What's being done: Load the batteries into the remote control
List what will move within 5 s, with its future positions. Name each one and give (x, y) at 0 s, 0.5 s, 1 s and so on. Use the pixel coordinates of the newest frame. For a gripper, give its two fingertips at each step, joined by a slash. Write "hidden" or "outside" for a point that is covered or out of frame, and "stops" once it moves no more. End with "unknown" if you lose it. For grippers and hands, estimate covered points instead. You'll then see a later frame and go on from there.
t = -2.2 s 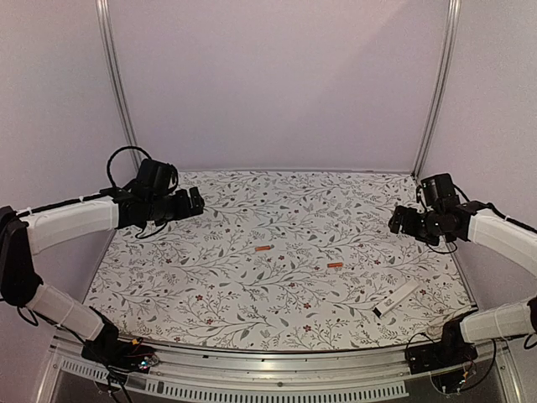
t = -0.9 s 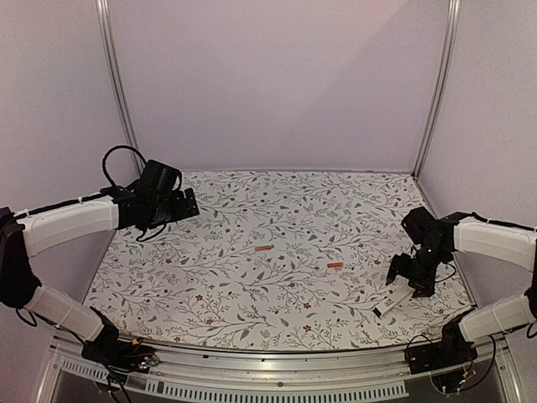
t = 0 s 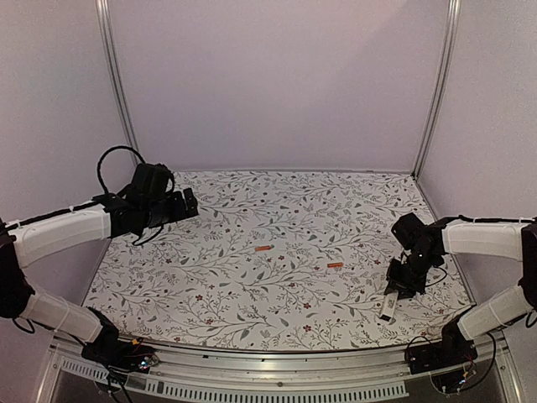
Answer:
white remote control: (391, 301) (375, 264) (346, 232) (329, 235) (326, 241) (325, 234) (321, 228) (317, 226) (315, 223) (306, 215) (292, 201)
white battery cover: (391, 300) (375, 262) (347, 230) (330, 233) (327, 239) (326, 233) (322, 226) (318, 224) (316, 221) (306, 213) (293, 199)
robot's left gripper: (166, 211)/(197, 202) (181, 202)/(208, 197) (224, 212)/(240, 236) (259, 220)/(268, 262) (270, 196)/(280, 218) (275, 208)/(291, 210) (280, 212)/(297, 212) (289, 207)/(302, 206) (294, 206)/(300, 204) (285, 208)/(290, 207) (263, 186)/(265, 182)
robot's right gripper: (386, 293)/(395, 297) (373, 252)/(380, 255) (341, 220)/(343, 223) (319, 241)/(319, 243) (320, 248)/(323, 244) (322, 235)/(327, 228) (313, 237)/(319, 229) (313, 232)/(318, 224) (312, 231)/(318, 222) (306, 233)/(323, 210) (329, 226)/(347, 202)

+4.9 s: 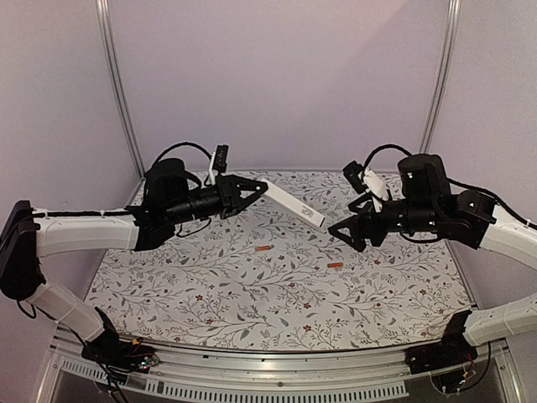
white remote control: (292, 203) (293, 195) (294, 191) (295, 192) (295, 193) (295, 194) (294, 196) (294, 200) stops
white battery cover: (293, 201) (294, 192) (295, 189) (296, 190) (296, 190) (296, 191) (295, 194) (295, 197) (294, 198) (294, 198) (289, 196)
robot's left gripper: (264, 191)/(267, 187) (262, 181)/(262, 177) (265, 181)/(264, 175) (265, 181)/(263, 175) (265, 181)/(263, 175) (262, 187)/(262, 176) (266, 186)/(271, 182) (261, 188)/(266, 184) (254, 187)/(260, 185) (258, 187)/(260, 187) (257, 183)/(257, 183)
robot's right gripper: (329, 230)/(348, 208) (313, 230)/(328, 198) (306, 229)/(319, 202) (309, 215)/(319, 196) (311, 211)/(318, 199) (312, 213)/(318, 201) (311, 215)/(317, 203) (311, 219)/(316, 207) stops

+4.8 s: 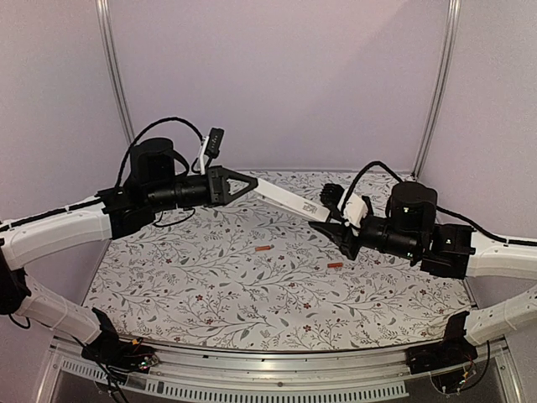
white remote control: (292, 203) (292, 202) (305, 210) (312, 219) (315, 227) (311, 231) (308, 242) (310, 257) (310, 263) (305, 245) (290, 208)
white battery cover: (292, 198) (285, 191) (260, 174) (246, 206) (238, 231) (238, 235) (238, 236) hidden hidden (238, 236) hidden
robot's left gripper: (257, 184)/(257, 184) (246, 175)/(246, 175) (223, 162)/(223, 162) (213, 198)/(213, 198) (217, 226)/(218, 225) (198, 219)/(214, 203) (233, 203)/(248, 226) (277, 238)/(278, 272) (288, 264)/(287, 281) (287, 260)/(288, 272) (274, 216)/(281, 223)
robot's right gripper: (310, 222)/(316, 211) (311, 222)/(317, 211) (318, 224)/(324, 214) (329, 232)/(335, 222) (327, 241)/(333, 230) (325, 244)/(330, 233) (326, 252)/(328, 240) (330, 267)/(330, 255) (329, 270)/(330, 258) (327, 255)/(335, 227) (331, 191)/(359, 183)

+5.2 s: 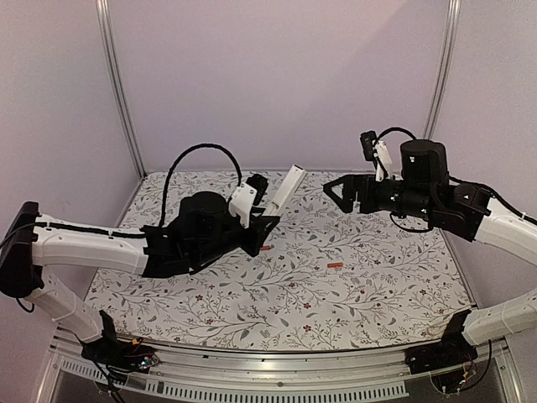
white remote control: (284, 194) (295, 201) (302, 203) (313, 205) (335, 211) (341, 218) (342, 223) (341, 224) (340, 226) (335, 231) (322, 239)
orange battery: (263, 248) hidden hidden hidden (263, 248) (263, 248) (263, 248) (263, 248) hidden hidden (293, 246)
robot's left gripper: (269, 213)/(278, 219) (282, 223)/(291, 229) (286, 221)/(295, 228) (271, 214)/(295, 236) (257, 203)/(272, 224) (264, 227)/(270, 237) (265, 233)/(270, 241) (263, 243)/(266, 248) (263, 249)/(264, 251) (252, 255)/(253, 256) (293, 245)/(294, 247)
robot's right gripper: (325, 187)/(353, 185) (305, 193)/(325, 198) (303, 191)/(307, 193) (322, 188)/(325, 191) (346, 196)/(348, 199) (347, 208)/(350, 210) (347, 208)/(350, 211) (346, 210)/(349, 212) (346, 211)/(348, 214) (340, 215)/(342, 218) (326, 226)/(328, 229)

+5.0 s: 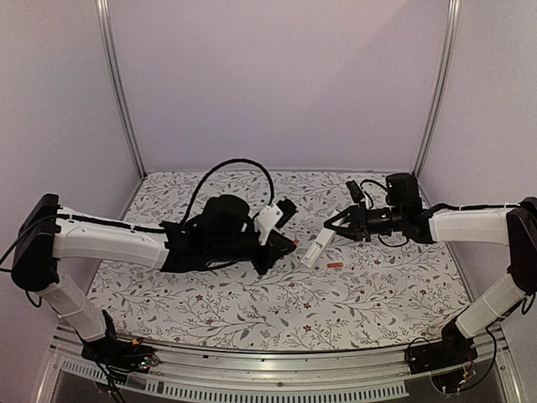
white remote control: (322, 239) (321, 239) (320, 238) (319, 237) (319, 236) (319, 236) (319, 233) (320, 227) (320, 223) stops
orange battery: (293, 246) (308, 242) (310, 243) (311, 244) (311, 245) (311, 245) (311, 242) (311, 236) (309, 232) stops
robot's left gripper: (293, 245)/(294, 247) (311, 245)/(313, 246) (313, 245)/(314, 246) (312, 244)/(314, 246) (308, 241)/(314, 248) (297, 233)/(317, 253) (277, 226)/(307, 236) (287, 241)/(309, 233) (294, 245)/(312, 232) (299, 241)/(311, 227) (300, 239)/(310, 225)
robot's right gripper: (326, 226)/(328, 229) (323, 227)/(325, 230) (323, 225)/(324, 229) (323, 224)/(324, 227) (323, 223)/(324, 226) (323, 224)/(324, 227) (323, 222)/(325, 226) (324, 213)/(325, 216) (323, 210)/(325, 213) stops

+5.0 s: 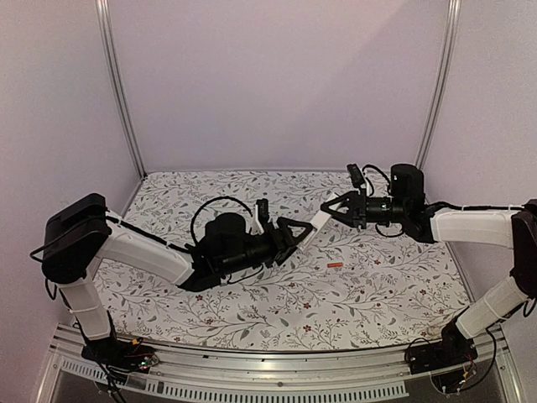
white remote control: (319, 222) (319, 221) (318, 220) (318, 219) (318, 217) (321, 217) (321, 218) (326, 215) (354, 204) (374, 203) (387, 208)
orange battery: (308, 232) (308, 233) (307, 233) (307, 231) (307, 230) (309, 228) (310, 229) (313, 225) (342, 211) (363, 210) (375, 214)
robot's left gripper: (300, 239)/(310, 225) (301, 236)/(311, 221) (301, 236)/(311, 222) (301, 234)/(308, 223) (296, 230)/(306, 218) (293, 226)/(309, 225) (298, 230)/(310, 233) (293, 228)/(309, 232) (294, 215)/(312, 230) (323, 257)/(329, 271) (336, 261)/(340, 273)
robot's right gripper: (322, 209)/(323, 211) (322, 208)/(324, 210) (321, 207)/(323, 210) (321, 206)/(323, 209) (324, 202)/(325, 205) (325, 202)/(326, 206) (325, 203)/(325, 206) (325, 201)/(326, 204) (364, 191)/(365, 195) (393, 195)/(395, 200) (396, 197)/(398, 202)

